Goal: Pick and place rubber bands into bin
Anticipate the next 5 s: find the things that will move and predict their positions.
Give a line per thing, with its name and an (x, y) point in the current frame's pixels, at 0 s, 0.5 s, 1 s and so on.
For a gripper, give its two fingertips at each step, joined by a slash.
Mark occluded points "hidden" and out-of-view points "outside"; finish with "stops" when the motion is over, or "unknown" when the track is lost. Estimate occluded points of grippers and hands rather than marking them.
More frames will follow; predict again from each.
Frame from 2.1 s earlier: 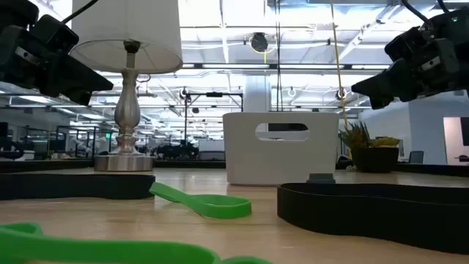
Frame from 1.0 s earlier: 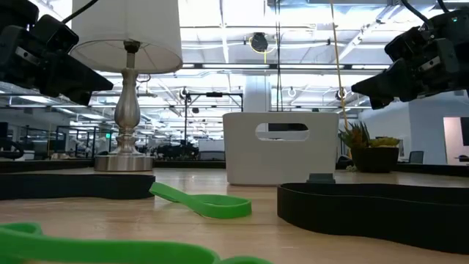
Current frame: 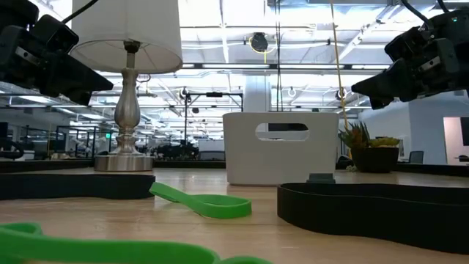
robot's left gripper: (112, 87)/(110, 86) (112, 87)/(110, 86) (112, 87)/(110, 86) (112, 87)/(110, 86) (112, 87)/(110, 86) (112, 87)/(110, 86) (116, 66)/(115, 65) (117, 49)/(115, 47) (118, 46)/(117, 44) (119, 41)/(117, 39) (122, 39)/(122, 37)
robot's right gripper: (353, 89)/(353, 89) (353, 89)/(353, 89) (353, 89)/(353, 89) (353, 89)/(353, 89) (353, 89)/(353, 89) (353, 89)/(353, 89) (350, 71)/(350, 71) (365, 45)/(364, 46) outside (353, 1)/(339, 14) (421, 25)/(379, 52)

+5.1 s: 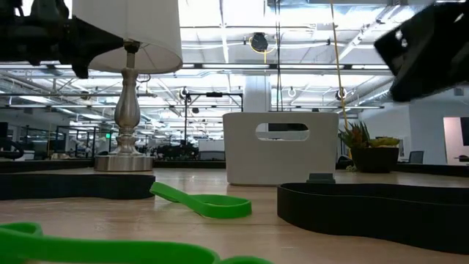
black rubber band: (381, 213) (381, 213) (379, 214) (344, 95) (289, 59) (271, 106) (275, 114) hidden hidden hidden hidden
robot's left gripper: (123, 44)/(123, 42) (124, 66)/(124, 64) (124, 66)/(123, 65) (124, 65)/(123, 64) (124, 66)/(123, 64) (124, 66)/(123, 64) (124, 66)/(123, 64) (124, 66)/(123, 64) (124, 67)/(123, 66) (123, 72)/(123, 71) (123, 77)/(122, 76)
robot's right gripper: (397, 57)/(365, 76) (417, 175)/(384, 175) (387, 183)/(386, 183) outside (261, 34)/(261, 34) (256, 78)/(256, 78) (257, 84)/(258, 84) (259, 62)/(263, 64) outside (363, 34)/(363, 34) (381, 65)/(381, 65)

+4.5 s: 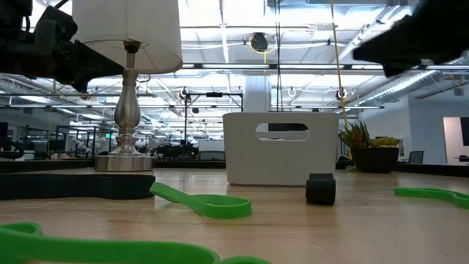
black rubber band: (76, 186) (76, 186) (76, 186) (76, 186) (76, 186) (76, 186) (76, 186) (76, 186) (76, 186) (93, 152) (114, 110)
robot's left gripper: (123, 72)/(123, 71) (123, 77)/(122, 76) (123, 77)/(122, 77) (120, 81)/(119, 81) (120, 81)/(119, 80) (120, 82)/(119, 82) (106, 91)/(105, 90) (107, 86)/(106, 86) (86, 170)/(62, 172) (72, 206)/(52, 214) (120, 118)/(120, 118)
robot's right gripper: (363, 34)/(363, 34) (381, 65)/(381, 65) (376, 56)/(376, 56) (377, 75)/(377, 75) (357, 49)/(357, 49) (364, 42)/(364, 42) (375, 38)/(375, 38) stops

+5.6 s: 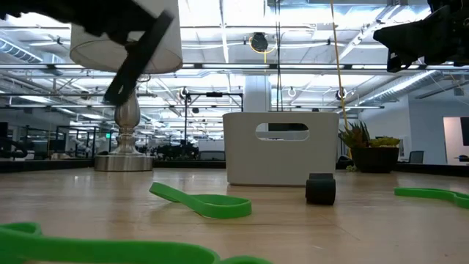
black rubber band: (138, 59) (230, 45) hidden hidden hidden hidden hidden hidden hidden hidden hidden
robot's left gripper: (165, 24)/(165, 24) (241, 35)/(241, 35) (277, 90)/(277, 90) (275, 90)/(278, 90) (199, 4)/(199, 4) (152, 16)/(152, 16) (120, 59)/(120, 59) (73, 47)/(73, 47) outside outside outside
robot's right gripper: (374, 36)/(374, 36) (375, 36)/(375, 36) (375, 36)/(375, 36) (375, 37)/(375, 37) (369, 42)/(369, 42) (365, 45)/(365, 45) (365, 47)/(365, 47) stops

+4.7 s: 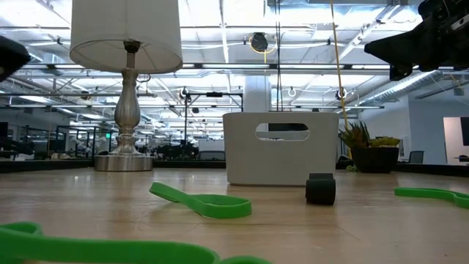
black rubber band: hidden hidden hidden hidden (75, 88) (120, 89) (201, 75) (261, 95) (289, 120) hidden hidden
robot's left gripper: outside outside outside (71, 71)/(70, 71) (108, 51)/(108, 50) (139, 55)/(139, 55) (217, 30)/(217, 30) (291, 60)/(291, 60) (290, 101)/(293, 98) (245, 41)/(243, 37) (169, 19)/(169, 19)

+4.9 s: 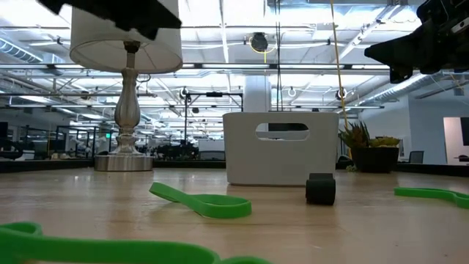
robot's left gripper: (178, 24)/(178, 23) (137, 24)/(137, 23) (124, 57)/(124, 57) (124, 61)/(124, 61) (125, 62)/(122, 61) (124, 61)/(124, 61) (125, 62)/(123, 61) (124, 64)/(122, 63) stops
robot's right gripper: (365, 53)/(365, 53) (365, 54)/(365, 54) (364, 59)/(364, 59) (366, 26)/(366, 26) outside (445, 35)/(445, 35) outside outside outside outside outside

